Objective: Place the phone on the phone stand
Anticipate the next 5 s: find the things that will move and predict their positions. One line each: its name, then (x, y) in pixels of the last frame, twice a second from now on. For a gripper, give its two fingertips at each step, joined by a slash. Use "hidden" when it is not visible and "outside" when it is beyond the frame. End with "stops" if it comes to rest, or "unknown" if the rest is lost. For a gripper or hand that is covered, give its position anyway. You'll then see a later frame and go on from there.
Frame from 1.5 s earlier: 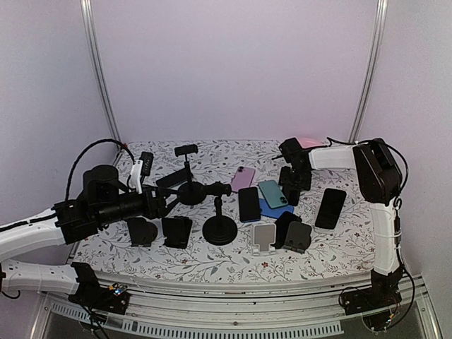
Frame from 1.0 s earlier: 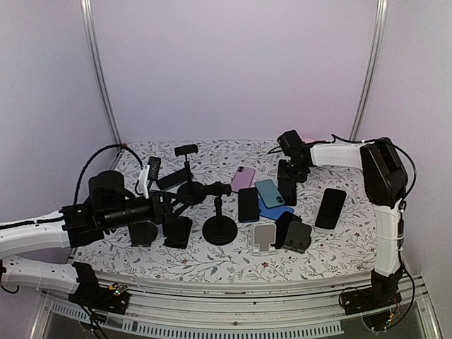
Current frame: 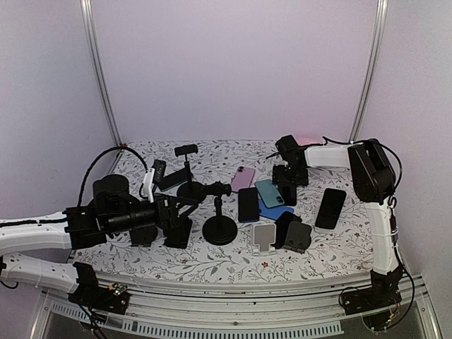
robot's left gripper: (186, 202)/(198, 204) (186, 202)/(198, 204) (189, 200)/(201, 203) (197, 189)/(209, 192) (193, 186)/(205, 189) (190, 186)/(202, 189) (191, 188)/(204, 192) (192, 189)/(204, 192) (193, 189)/(205, 193) (193, 187)/(205, 191) (192, 182)/(205, 184)
robot's right gripper: (277, 181)/(298, 182) (277, 180)/(294, 181) (282, 172)/(299, 174) (285, 154)/(298, 155) (273, 176)/(294, 175) (274, 186)/(293, 183) (274, 189)/(291, 186) (274, 187)/(290, 185) (274, 186)/(289, 184) (278, 186)/(290, 185) (274, 183)/(286, 182)

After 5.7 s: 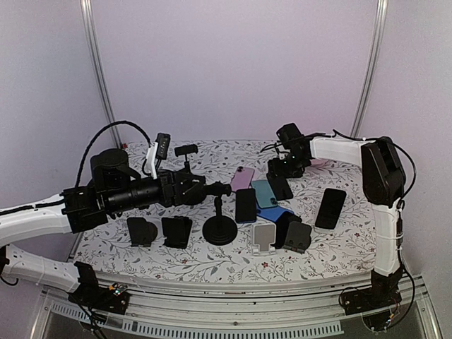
black phone: (280, 186) (280, 186) (280, 186) (279, 186) (279, 186) (279, 186) (280, 185) (280, 185) (280, 182) (281, 171) (275, 162)
robot's left gripper: (192, 177)/(204, 179) (193, 177)/(205, 179) (195, 178)/(206, 181) (196, 179)/(207, 181) (197, 180)/(208, 182) (200, 182)/(212, 184) (201, 180)/(212, 183) (203, 170)/(214, 171) (207, 164)/(219, 164) (215, 155)/(228, 151) (233, 153)/(247, 148)
robot's right gripper: (270, 177)/(287, 176) (274, 187)/(291, 185) (275, 191)/(293, 188) (276, 190)/(295, 188) (273, 190)/(292, 187) (270, 190)/(290, 187) (274, 188)/(290, 186) (274, 187)/(290, 186) (274, 184)/(291, 183) (274, 172)/(291, 173) (267, 164)/(284, 165)

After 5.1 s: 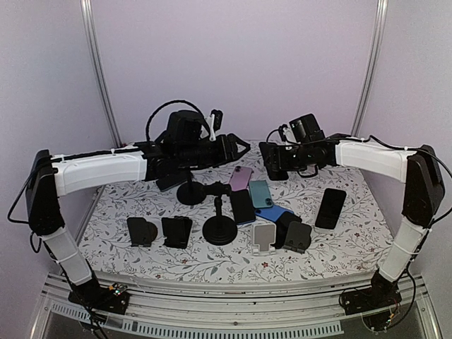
black phone: (273, 161) (264, 160) (258, 159) (253, 158) (252, 145) (257, 155) (263, 159) (270, 159) (272, 160) stops
robot's left gripper: (235, 152)/(248, 147) (241, 150)/(254, 144) (250, 153)/(254, 151) (252, 150)/(253, 150) (253, 134)/(253, 135) (259, 144)/(259, 144) (265, 152)/(265, 153) (277, 148)/(277, 149) (278, 155)/(279, 156) (279, 156)/(280, 157) (277, 151)/(280, 154)
robot's right gripper: (265, 163)/(282, 164) (254, 161)/(272, 160) (248, 163)/(266, 163) (258, 155)/(282, 155) (272, 156)/(288, 154) (279, 156)/(288, 150) (274, 141)/(288, 138) (264, 136)/(292, 139) (263, 140)/(291, 143) (265, 141)/(287, 144) (265, 136)/(286, 139)

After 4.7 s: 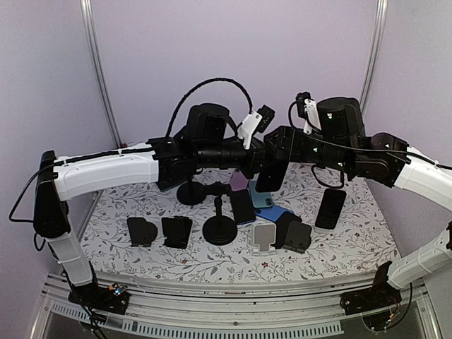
black phone: (274, 162) (275, 161) (276, 160) (276, 159) (276, 159) (276, 159) (276, 160) (284, 165) (296, 179) (303, 207) (304, 219)
robot's left gripper: (279, 155)/(280, 156) (276, 150)/(282, 155) (276, 154)/(281, 158) (276, 158)/(283, 164) (278, 160)/(278, 161) (276, 164)/(277, 164) (277, 164)/(278, 165) (270, 155)/(281, 163) (233, 146)/(250, 154) (217, 143)/(234, 148) (215, 146)/(231, 151)
robot's right gripper: (265, 139)/(287, 143) (265, 135)/(287, 139) (267, 136)/(288, 140) (268, 132)/(289, 136) (268, 132)/(290, 136) (266, 137)/(294, 140) (267, 142)/(289, 145) (271, 146)/(293, 148) (291, 152)/(314, 154) (297, 183)/(321, 185) (300, 201)/(324, 205)

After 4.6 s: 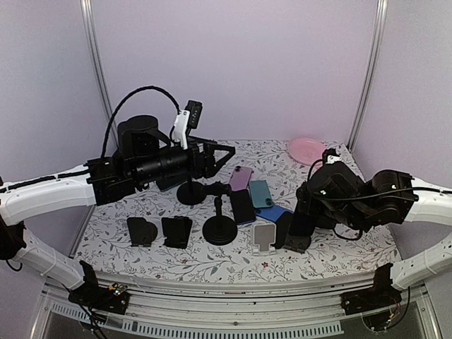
black phone: (304, 215) (303, 220) (302, 226) stops
robot's right gripper: (298, 192)/(322, 195) (299, 203)/(323, 208) (299, 212)/(322, 217) (306, 204)/(328, 209) (297, 206)/(319, 209) stops

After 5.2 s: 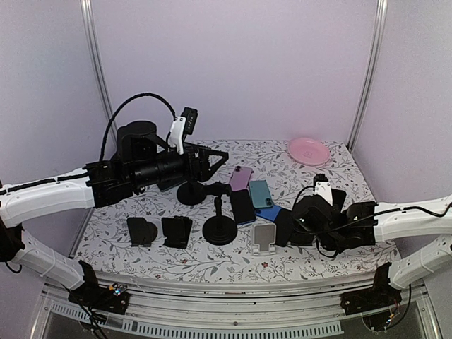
robot's left gripper: (210, 150)/(226, 155) (211, 151)/(227, 155) (211, 151)/(227, 156) (211, 150)/(226, 155) (209, 149)/(225, 153) (205, 149)/(221, 154) (201, 142)/(215, 145) (199, 137)/(211, 138) (194, 136)/(206, 137) stops
robot's right gripper: (297, 207)/(320, 208) (298, 208)/(320, 209) (297, 208)/(320, 209) (293, 208)/(323, 210) (292, 200)/(323, 203) (277, 166)/(307, 169) (255, 166)/(283, 172) (261, 167)/(287, 170) (271, 192)/(296, 193) (274, 202)/(299, 203) (273, 211)/(297, 211)

